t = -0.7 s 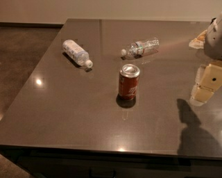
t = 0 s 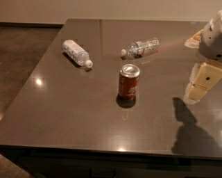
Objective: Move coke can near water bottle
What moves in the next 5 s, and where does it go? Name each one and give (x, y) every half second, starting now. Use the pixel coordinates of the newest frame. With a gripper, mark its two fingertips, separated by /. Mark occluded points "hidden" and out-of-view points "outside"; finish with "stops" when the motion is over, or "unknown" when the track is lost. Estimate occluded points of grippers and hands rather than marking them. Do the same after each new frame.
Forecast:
red coke can: (129, 82) (129, 82) (129, 82) (129, 82) (129, 82) (129, 80) (129, 71) (131, 58) (135, 52) (137, 51) (138, 51)
robot gripper: (189, 102)/(186, 44) (165, 102)/(166, 48) (142, 102)/(146, 52) (129, 98)/(135, 54) (121, 95)/(128, 59) (120, 82)/(123, 63) (120, 73)/(123, 54) (122, 58)/(126, 41) (127, 51)/(130, 36) (129, 50)/(132, 36) (130, 51)/(133, 36)

